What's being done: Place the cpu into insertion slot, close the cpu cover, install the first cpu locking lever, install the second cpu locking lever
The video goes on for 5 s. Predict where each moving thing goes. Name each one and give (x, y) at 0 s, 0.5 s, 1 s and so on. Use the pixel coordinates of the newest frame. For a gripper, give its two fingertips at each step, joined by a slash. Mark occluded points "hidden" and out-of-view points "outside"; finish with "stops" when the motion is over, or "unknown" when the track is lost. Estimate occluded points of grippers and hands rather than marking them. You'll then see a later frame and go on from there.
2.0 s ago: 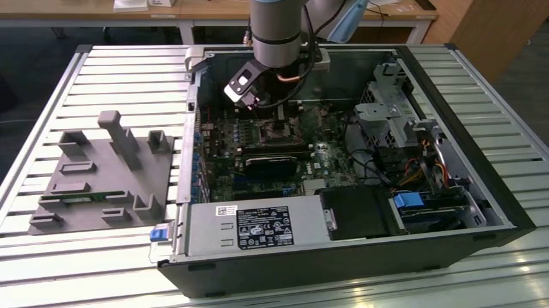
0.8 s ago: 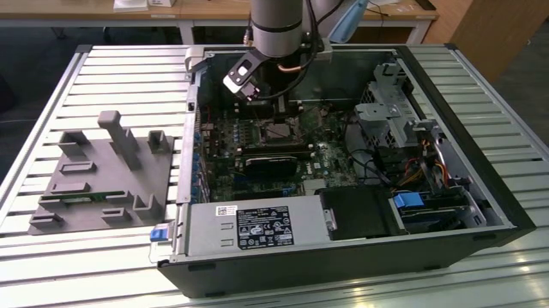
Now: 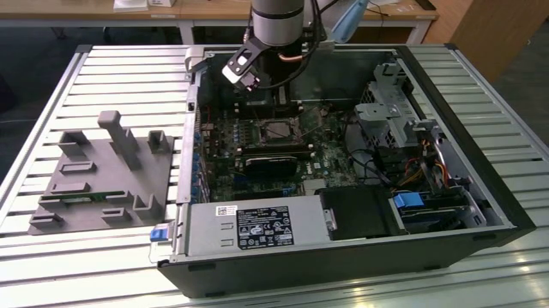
gripper: (280, 121)/(280, 120) (280, 118)/(280, 118) (280, 118)/(280, 118) (280, 117)/(280, 117) (280, 117)/(280, 117) (280, 117)/(280, 117) (281, 114)/(280, 114) (281, 112)/(281, 112) (281, 112)/(281, 112) (284, 112)/(284, 112) (288, 112)/(288, 111)

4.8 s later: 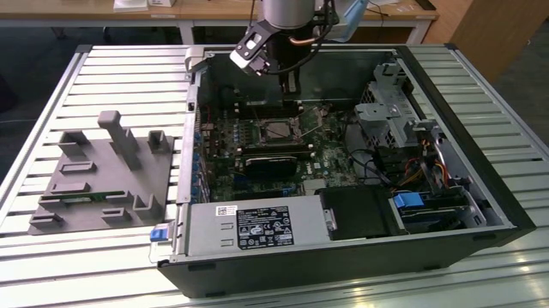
gripper: (287, 112)/(287, 112) (290, 112)/(290, 111) (294, 111)/(294, 111) (298, 111)/(298, 111) (303, 111)/(303, 111) (308, 111)/(308, 110) (313, 110)/(313, 110) (316, 110)/(316, 110) (321, 110)/(320, 110) (325, 110)/(324, 110) (326, 110)/(326, 110)

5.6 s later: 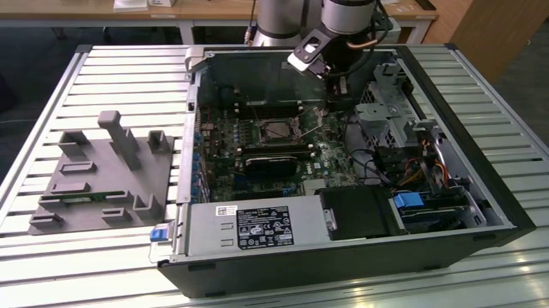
gripper: (327, 112)/(327, 112) (328, 114)/(328, 114) (329, 115)/(329, 115) (329, 116)/(329, 116) (328, 117)/(328, 117) (328, 119)/(328, 119) (328, 120)/(328, 119) (327, 121)/(327, 120) (327, 121)/(327, 121) (326, 121)/(326, 121) (321, 122)/(321, 122)

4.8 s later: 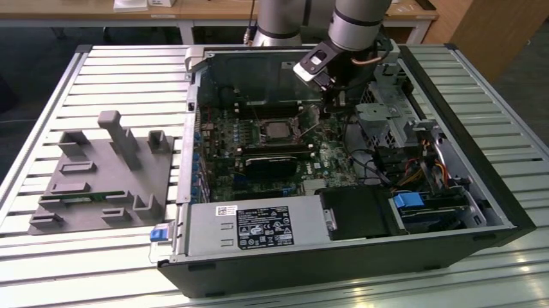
metal CPU socket cover: (308, 121) (308, 121) (307, 120) (306, 120) (304, 119) (302, 119) (300, 118) (297, 118) (295, 118) (292, 118) (289, 119)
gripper: (323, 122)/(323, 121) (320, 122)/(320, 122) (319, 122)/(319, 122) (316, 122)/(316, 122) (313, 122)/(313, 122) (309, 122)/(309, 122) (305, 122)/(305, 122) (301, 123)/(301, 122) (299, 123)/(299, 123) (298, 123)/(298, 123) (295, 123)/(295, 123)

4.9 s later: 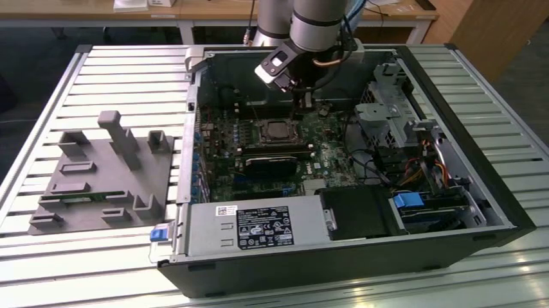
metal CPU socket cover: (290, 119) (287, 121) (285, 123) (282, 125) stops
gripper: (295, 123)/(295, 123) (291, 124)/(291, 124) (287, 124)/(287, 124) stops

